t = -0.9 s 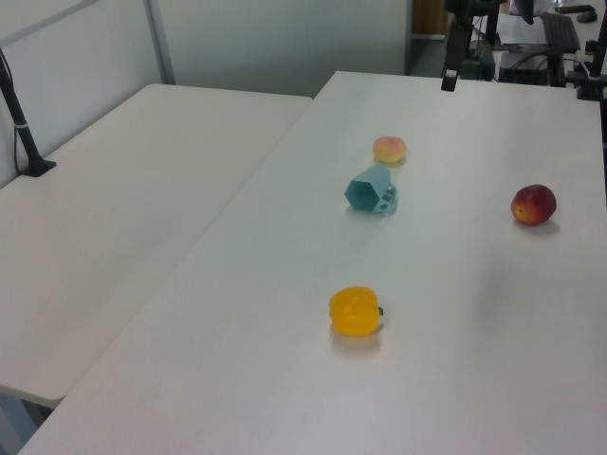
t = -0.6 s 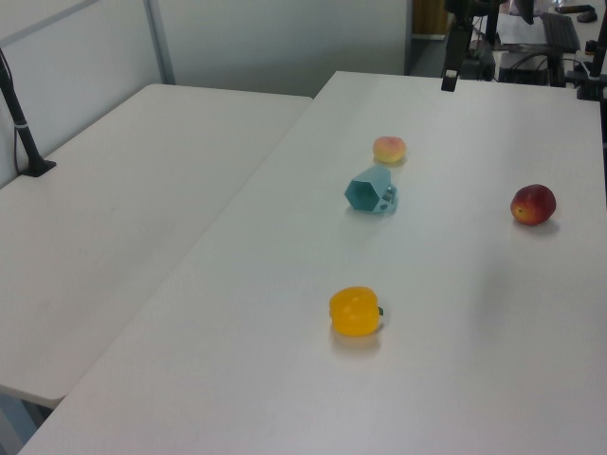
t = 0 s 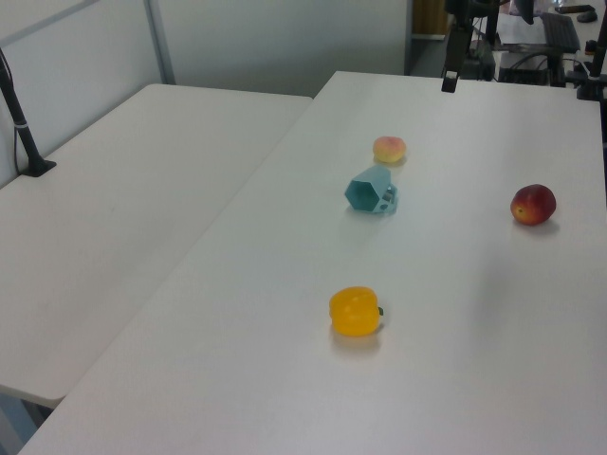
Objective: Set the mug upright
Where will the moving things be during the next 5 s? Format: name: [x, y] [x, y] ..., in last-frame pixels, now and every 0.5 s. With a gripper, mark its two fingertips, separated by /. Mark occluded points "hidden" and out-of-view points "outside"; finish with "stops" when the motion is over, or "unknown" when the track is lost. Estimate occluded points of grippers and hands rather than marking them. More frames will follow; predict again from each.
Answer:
teal hexagonal mug: [372, 191] [372, 191] [372, 191] [372, 191] [372, 191] [372, 191] [372, 191] [373, 189] [377, 184] [372, 178] [369, 166]
gripper: [454, 76]/[448, 91] [454, 76]/[448, 91] [455, 74]/[449, 90] [439, 68]/[421, 89] [406, 100]/[382, 129] [384, 147]/[359, 177] [377, 167]/[355, 198] [384, 153]/[364, 185] [385, 158]/[375, 176] [382, 159]/[377, 168] [381, 159]/[379, 161]

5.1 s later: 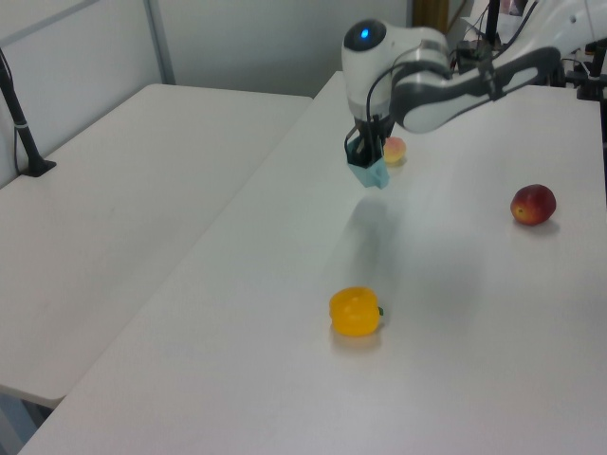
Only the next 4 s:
teal hexagonal mug: [368, 163] [389, 140] [405, 156] [402, 191] [397, 211] stops
gripper: [380, 155]/[378, 158] [394, 129]/[393, 131] [408, 154]/[407, 156] [398, 189]/[399, 191] [394, 209]/[394, 212] [394, 182]/[393, 198] [448, 80]/[440, 92] [500, 42]/[487, 52] [469, 39]/[463, 49]

